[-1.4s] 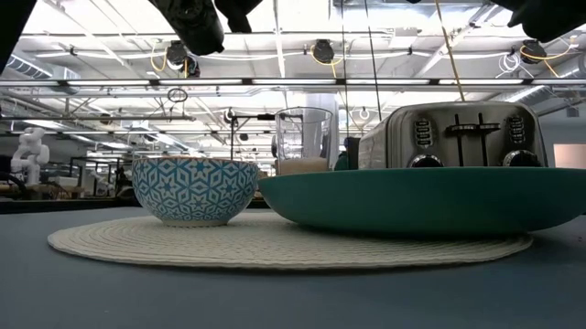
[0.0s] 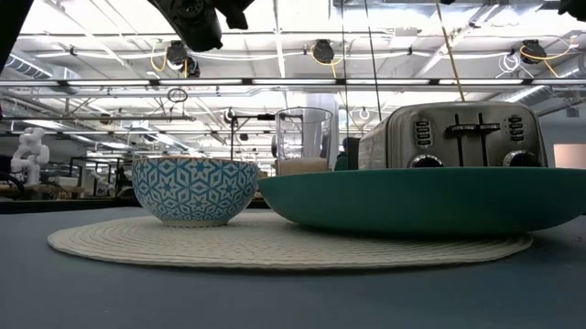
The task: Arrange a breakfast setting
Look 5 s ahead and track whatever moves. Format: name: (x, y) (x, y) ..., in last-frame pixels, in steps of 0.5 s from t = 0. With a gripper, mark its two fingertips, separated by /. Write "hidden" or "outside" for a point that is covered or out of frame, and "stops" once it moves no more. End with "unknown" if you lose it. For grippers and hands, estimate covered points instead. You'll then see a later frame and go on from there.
pink strawberry yogurt cereal box: hidden hidden hidden (217, 5) (189, 28) (168, 90) (140, 114) (130, 122) (133, 127) (139, 128) (141, 128)
robot's left gripper: outside outside outside outside (172, 40)/(183, 36) (148, 96)/(161, 96) (128, 118)/(143, 120) (120, 130)/(135, 132) (121, 141)/(139, 143) (127, 138)/(144, 141) (128, 139)/(146, 141)

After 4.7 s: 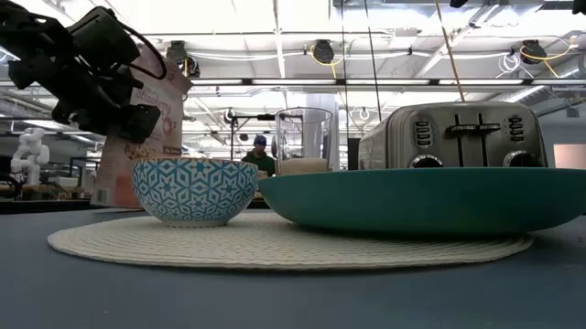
robot's left gripper: (129, 136)/(146, 140) (127, 140)/(145, 142) (127, 141)/(145, 142) (125, 146)/(143, 147) (125, 147)/(143, 148) (122, 148)/(141, 149) (122, 148)/(141, 149) (119, 150)/(138, 151) (99, 163)/(128, 165) (96, 163)/(134, 165) (90, 157)/(128, 156)

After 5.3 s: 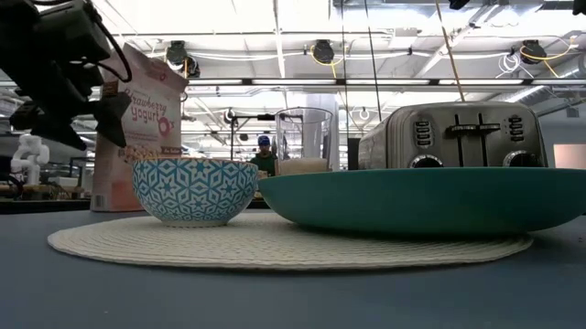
robot's left gripper: (89, 147)/(126, 145) (84, 159)/(124, 149) (106, 141)/(139, 118) (135, 91)/(148, 64) (162, 79)/(170, 45) (207, 36)/(204, 1) (218, 78)/(217, 56) (190, 93)/(185, 66) stops
robot's right gripper: outside outside outside outside outside outside outside outside outside/(421, 8) outside (419, 1)/(442, 12)

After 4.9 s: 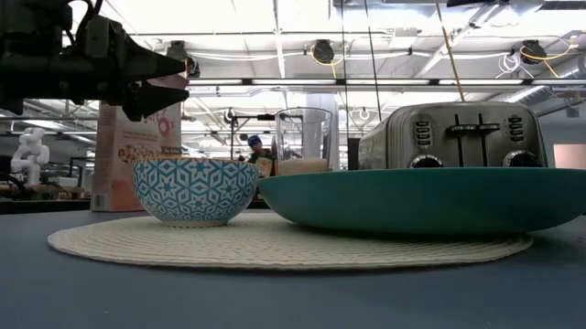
robot's right gripper: outside/(446, 3) (400, 35)/(422, 46) (397, 78)/(419, 87) (400, 103)/(424, 108) (403, 111)/(422, 114) (402, 119)/(417, 120) (403, 119)/(413, 120) (408, 112)/(416, 113) (409, 112)/(414, 112) (406, 112)/(417, 113) (404, 117)/(414, 117)

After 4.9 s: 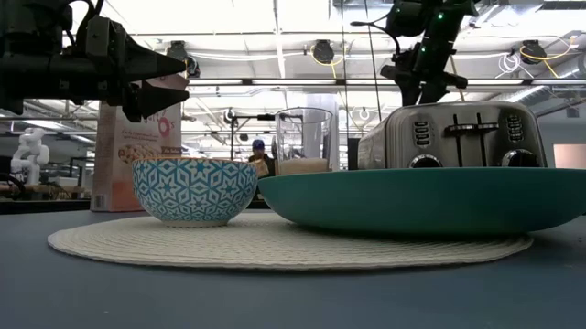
toasted bagel half: hidden hidden hidden hidden (407, 48) (396, 26) (384, 11) (371, 20) (360, 77) (351, 128) (349, 159)
robot's right gripper: (404, 116)/(414, 117) (408, 117)/(413, 117) (412, 104)/(416, 105) (419, 70)/(423, 71) (415, 26)/(418, 30) (404, 3)/(405, 10) outside/(392, 5) outside/(376, 5) (354, 41)/(355, 51) (345, 106)/(347, 115) (338, 130)/(339, 138)

